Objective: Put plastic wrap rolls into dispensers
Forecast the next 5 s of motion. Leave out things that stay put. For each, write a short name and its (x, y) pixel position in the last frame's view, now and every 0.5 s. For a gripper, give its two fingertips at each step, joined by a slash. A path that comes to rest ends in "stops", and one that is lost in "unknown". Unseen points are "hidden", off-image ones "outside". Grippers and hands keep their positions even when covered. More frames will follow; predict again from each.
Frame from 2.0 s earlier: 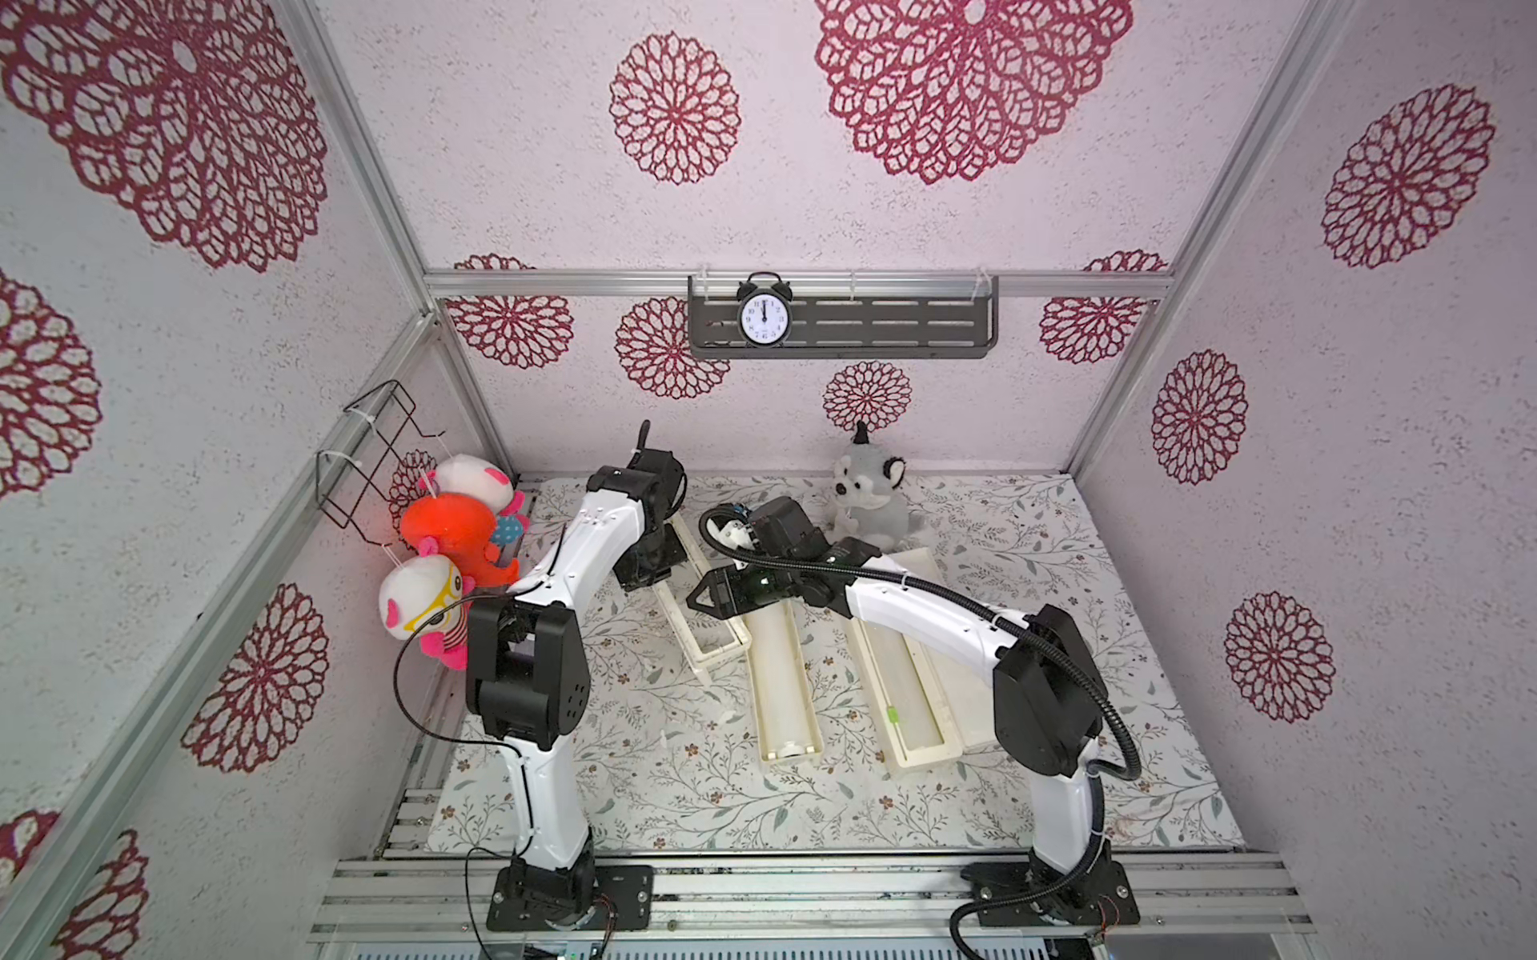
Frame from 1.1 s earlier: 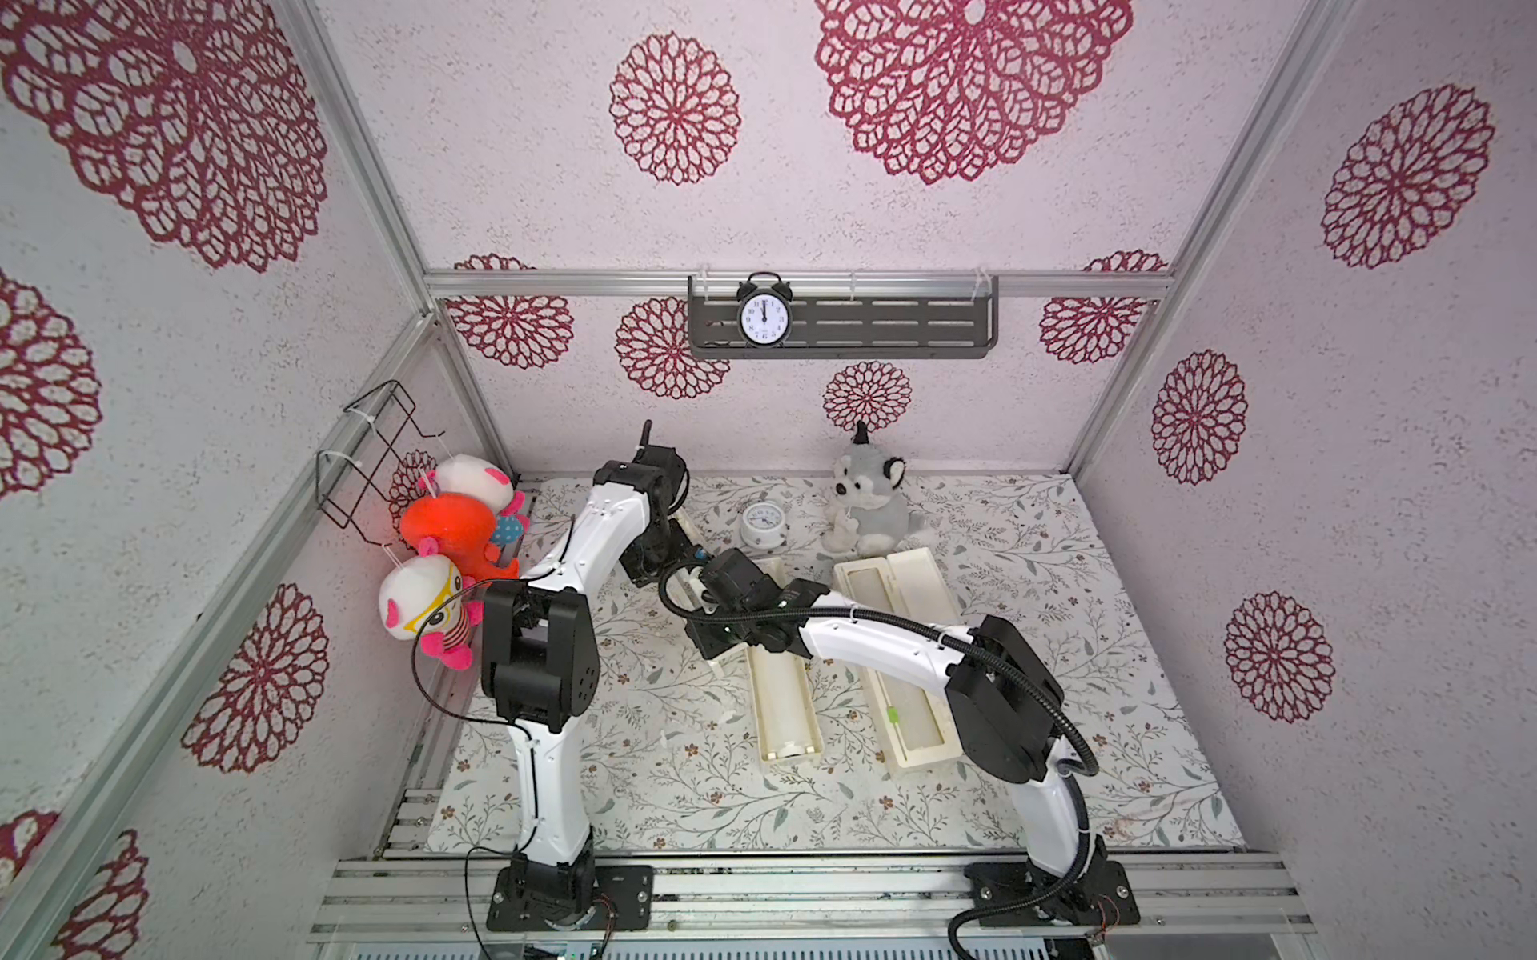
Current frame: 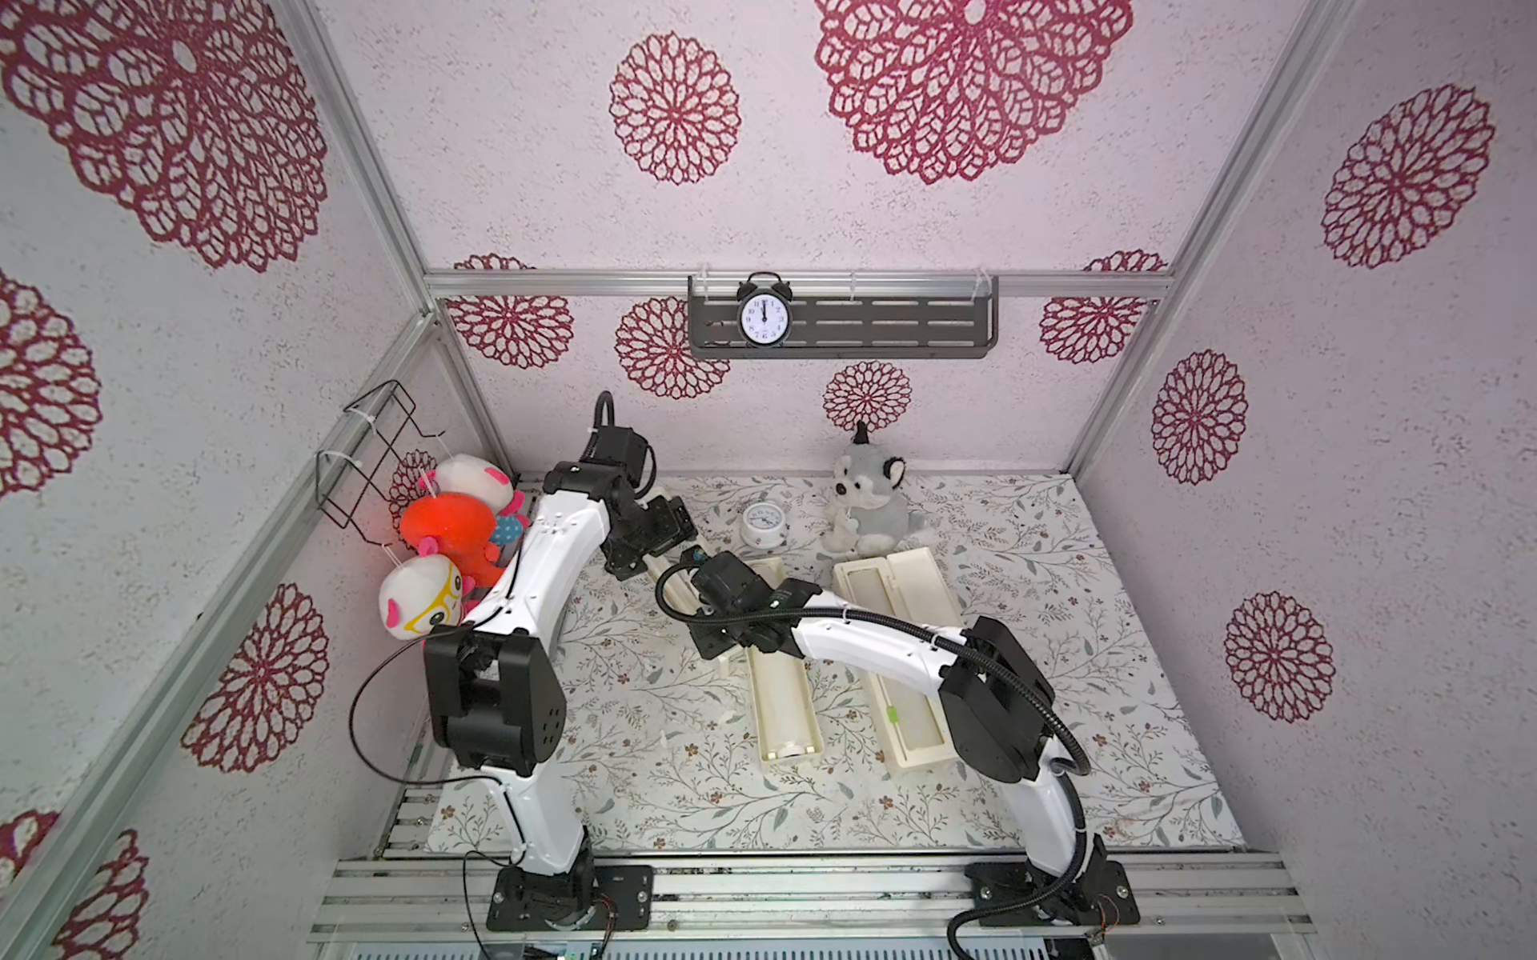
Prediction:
cream dispenser lid with yellow label: (716, 583) (701, 554) (670, 538) (674, 526) (677, 519) (679, 516) (682, 513) (682, 512) (683, 515) (686, 520) (700, 533)
robot's left gripper: (644, 567)/(691, 537) (613, 587)/(650, 547) (637, 565)/(657, 525) (639, 513)/(640, 483) (647, 531)/(656, 497) (652, 518)/(656, 484) (665, 518)/(671, 484) (667, 519)/(672, 488) (670, 521)/(670, 492) (672, 523)/(672, 495) (684, 540)/(690, 513)
robot's right gripper: (702, 623)/(704, 622) (708, 596)/(709, 596) (696, 567)/(697, 568) (705, 550)/(705, 551) (710, 542)/(710, 543) (710, 540)/(710, 542) (710, 537)/(710, 539) (710, 535)/(709, 537) (710, 536)/(709, 538) (712, 526)/(707, 549) (722, 543)/(731, 564)

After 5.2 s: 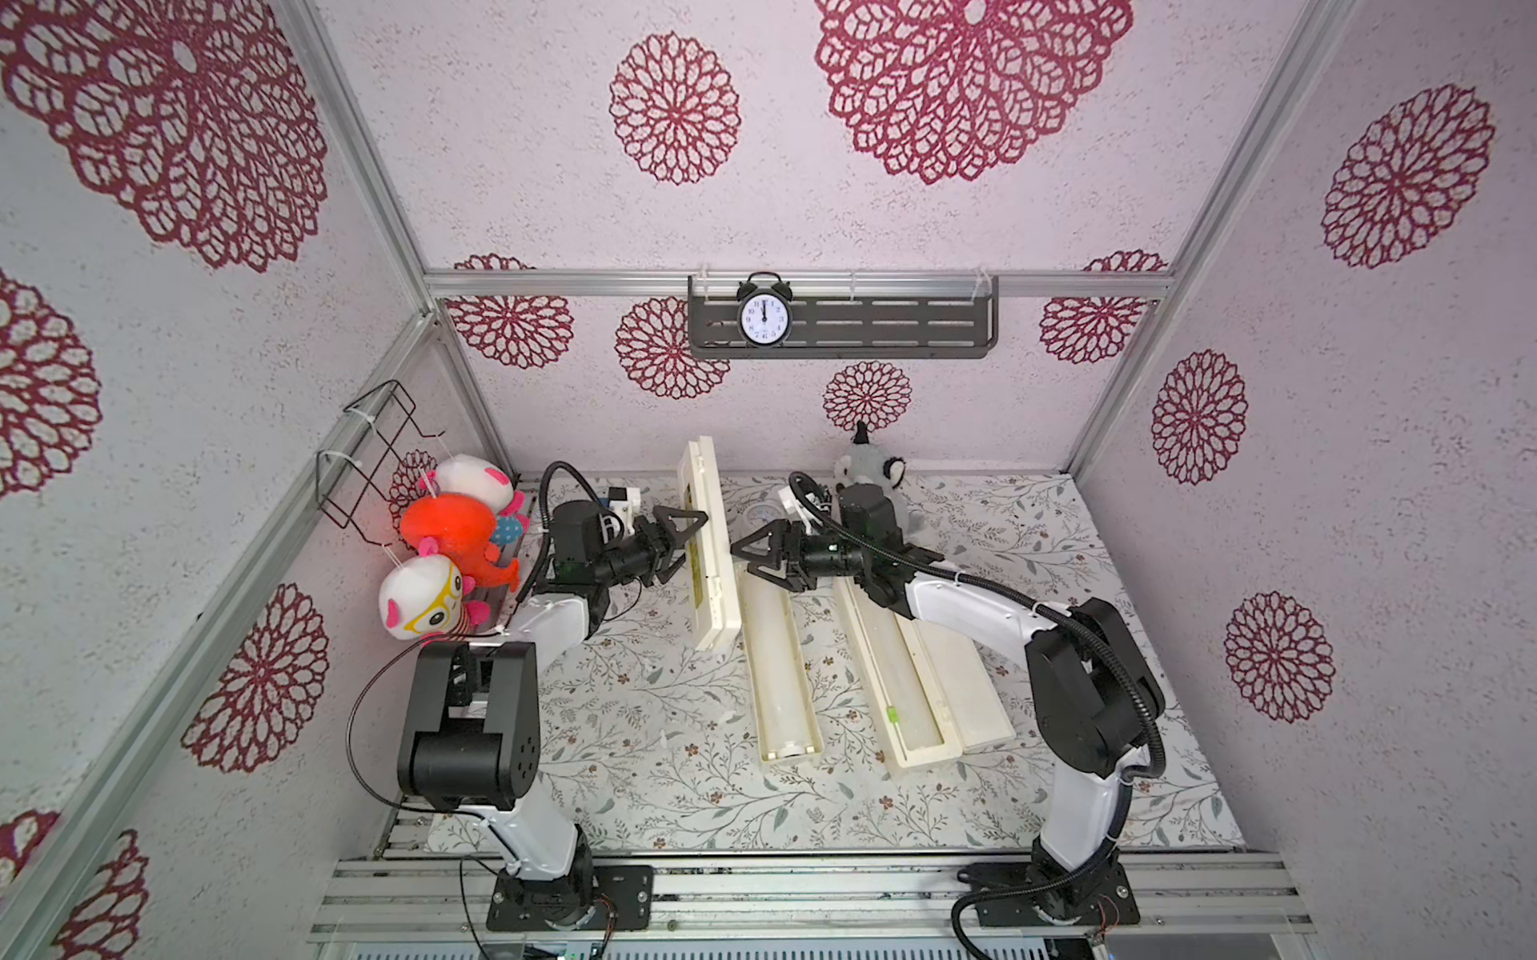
cream dispenser lid with yellow label: (711, 542) (745, 619) (761, 630) (778, 641) (796, 644) (815, 643) (833, 641) (806, 642) stops
robot's left gripper: (695, 545)/(705, 518) (723, 612)/(747, 585) (740, 636)/(772, 612) (746, 644)/(796, 619) (729, 627)/(779, 600) (688, 646)/(733, 613) stops
robot's right gripper: (734, 548)/(749, 565) (785, 567)/(809, 581) (800, 593)/(827, 606) (815, 605)/(846, 615) (807, 617)/(855, 620) (787, 629)/(840, 620) (795, 625)/(842, 617) (769, 635)/(809, 633) (773, 633)/(804, 635) stops

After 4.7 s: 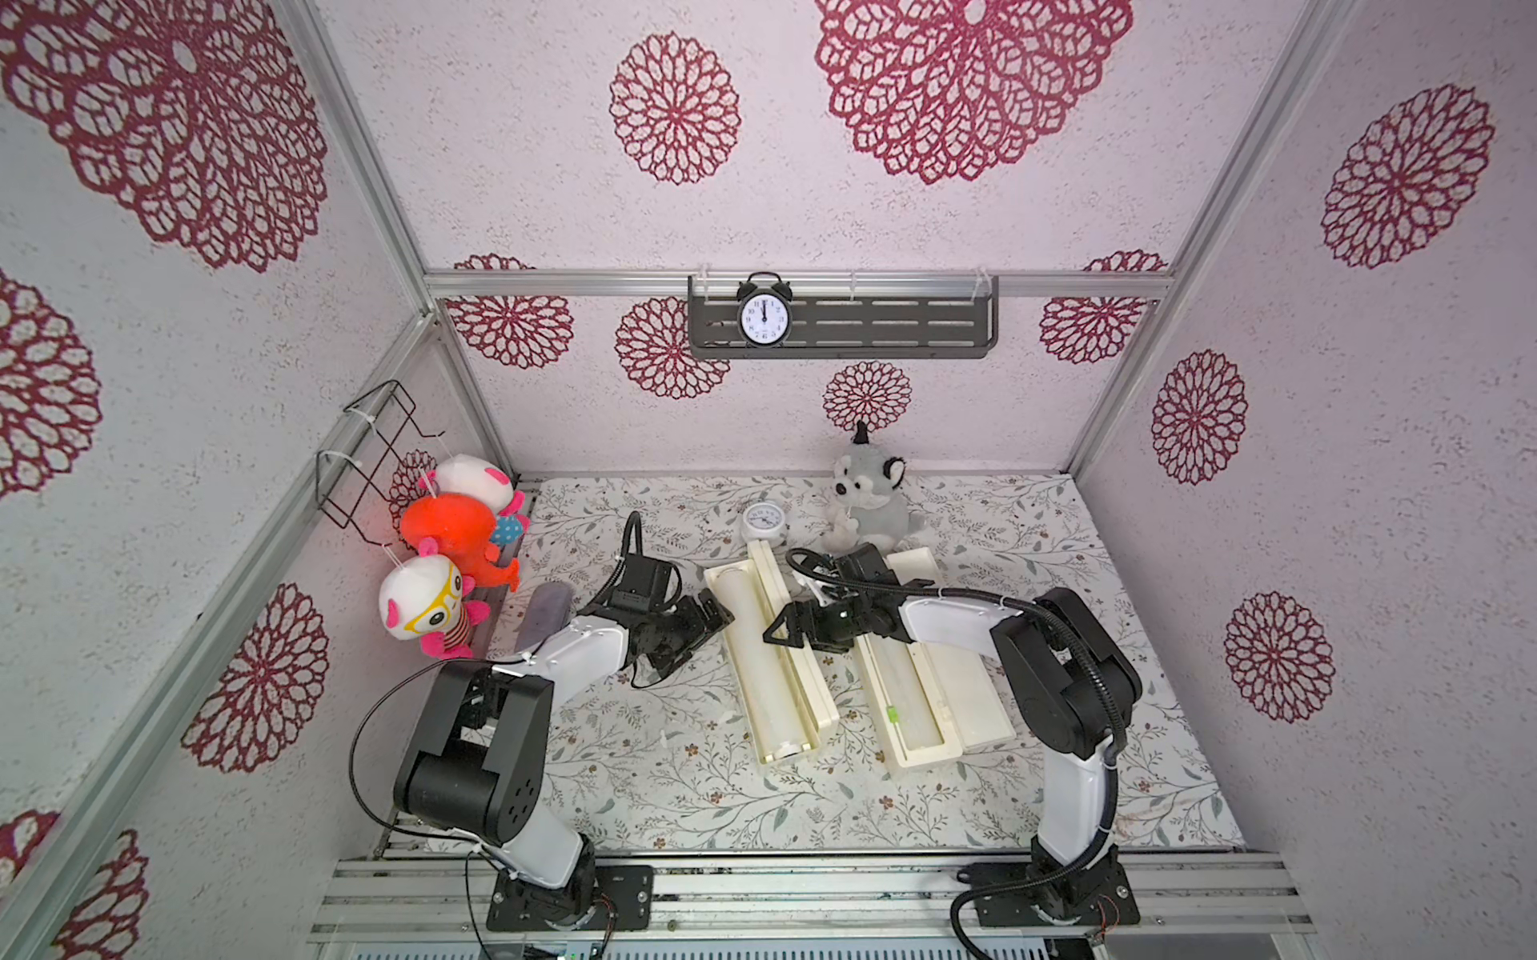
cream dispenser lid with yellow label: (792, 636) (798, 636) (804, 636) (807, 634) (807, 624) (768, 610) (745, 650) stops
robot's left gripper: (690, 654)/(731, 617) (691, 655)/(731, 619) (690, 654)/(730, 618) (686, 652)/(725, 616) (677, 653)/(715, 616) (655, 656)/(691, 617) (662, 628)/(685, 586) (679, 635)/(699, 603) (696, 626)/(708, 610) stops
robot's right gripper: (765, 638)/(796, 643) (777, 633)/(801, 637) (788, 632)/(809, 630) (797, 632)/(816, 628) (798, 617)/(817, 612) (759, 604)/(778, 595) (752, 637)/(770, 625) (752, 629)/(775, 615) (710, 654)/(731, 640) (711, 680)/(726, 670) (715, 680)/(727, 671)

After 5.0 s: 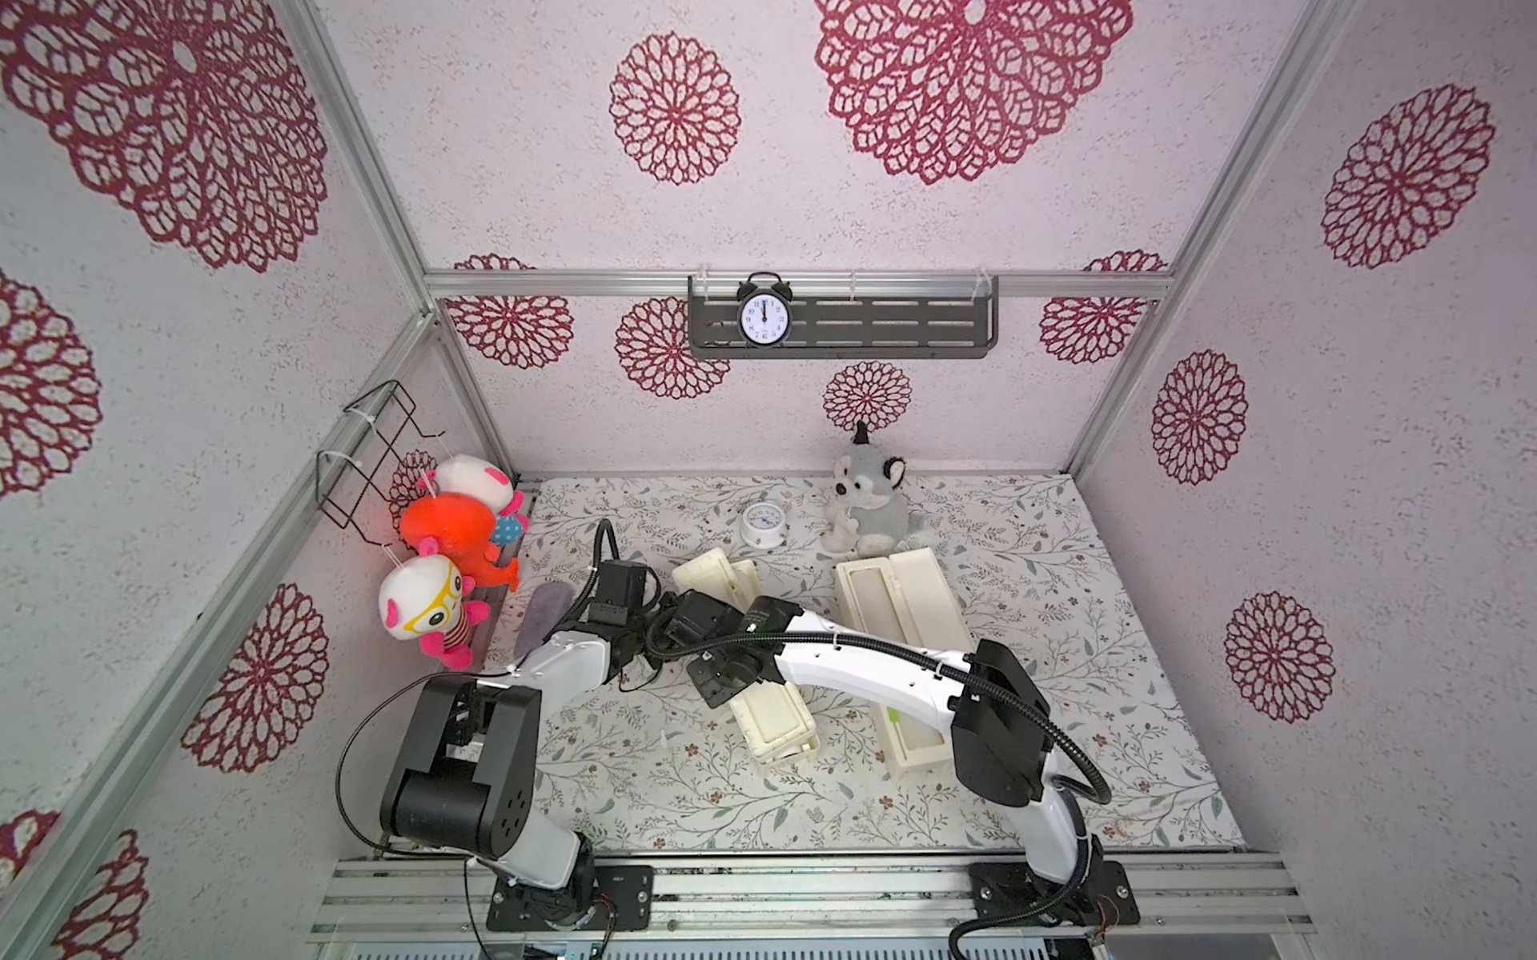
cream dispenser lid with yellow label: (742, 650) (745, 646) (749, 643) (761, 641) (761, 622) (723, 619) (745, 638) (751, 641) (750, 652) (748, 656) (760, 652)
robot's left gripper: (703, 632)/(712, 620) (707, 627)/(712, 619) (708, 626)/(714, 617) (697, 625)/(717, 590) (659, 593)/(680, 554) (652, 603)/(670, 565) (674, 621)/(695, 584) (695, 621)/(719, 585) (703, 625)/(726, 589) (715, 619)/(734, 588) (728, 612)/(745, 580)
robot's right gripper: (715, 680)/(727, 671) (719, 678)/(728, 672) (724, 674)/(734, 668) (739, 666)/(743, 663) (749, 629)/(753, 629) (730, 618)/(732, 619) (754, 621)/(754, 624) (780, 622)/(780, 632) (790, 622)/(800, 641) (750, 623)/(800, 624) (751, 651)/(806, 641)

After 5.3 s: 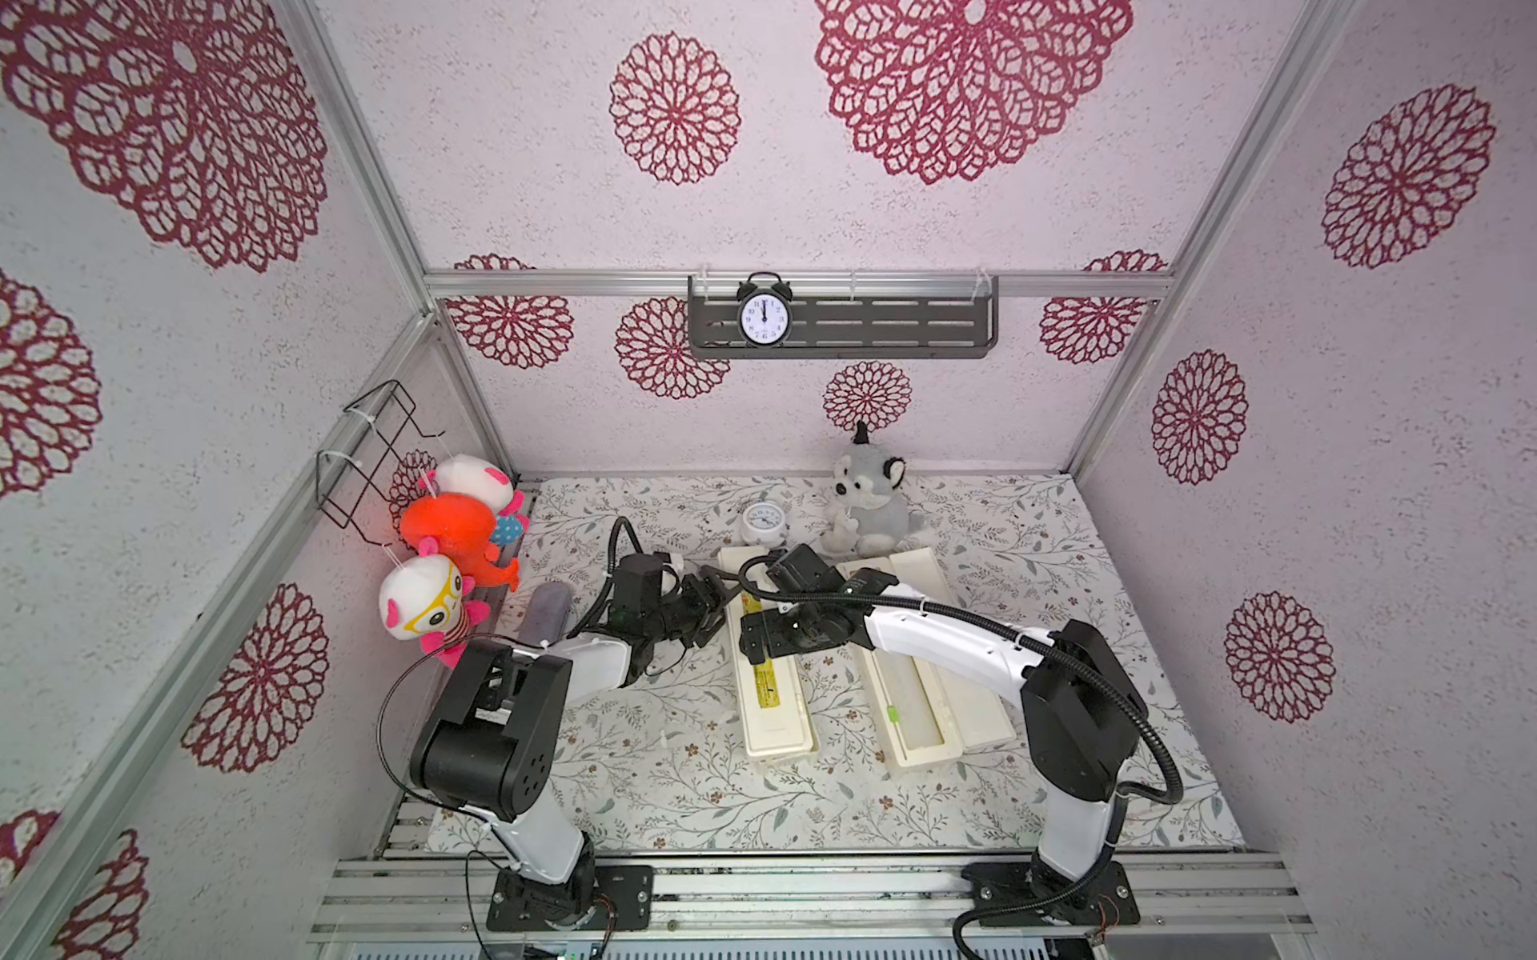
robot's left gripper: (731, 613)/(747, 581) (731, 621)/(746, 593) (732, 624)/(745, 595) (718, 620)/(731, 586) (701, 615)/(713, 580) (702, 619)/(715, 584) (715, 620)/(728, 585) (728, 619)/(741, 583) (736, 628)/(750, 597) stops
robot's right gripper: (744, 646)/(798, 636) (729, 647)/(784, 634) (728, 651)/(784, 636) (733, 645)/(785, 634) (742, 646)/(793, 634) (750, 645)/(800, 636) (748, 643)/(798, 638) (744, 643)/(793, 638) (743, 645)/(796, 638) (747, 648)/(803, 643) (766, 668)/(810, 674)

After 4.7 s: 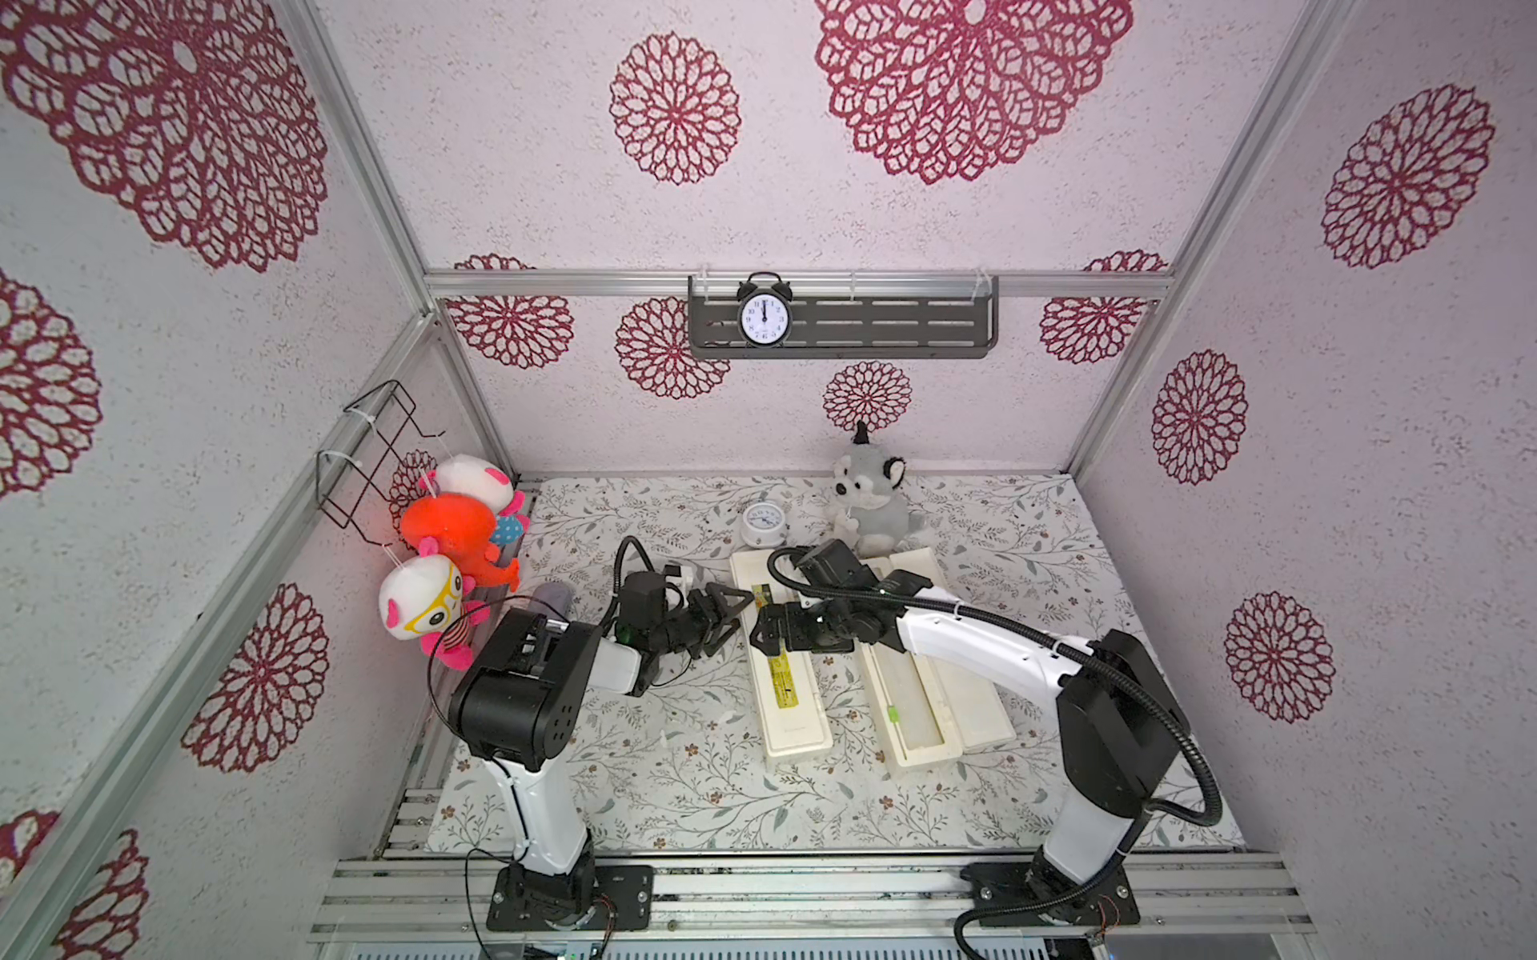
robot's left gripper: (739, 624)/(752, 599) (740, 628)/(754, 603) (752, 677)/(774, 648) (763, 684)/(778, 663) (751, 696)/(777, 668) (737, 646)/(763, 616) (747, 608)/(767, 583) (743, 606)/(762, 581) (703, 614)/(720, 586) (712, 640)/(728, 613) (725, 640)/(741, 612)
robot's right gripper: (754, 639)/(806, 639) (767, 664)/(804, 672) (771, 661)/(805, 672) (780, 656)/(812, 668) (778, 646)/(818, 657) (783, 600)/(820, 612) (778, 593)/(800, 605) (776, 592)/(807, 604) (760, 613)/(811, 607) (751, 633)/(806, 620) (750, 628)/(798, 625)

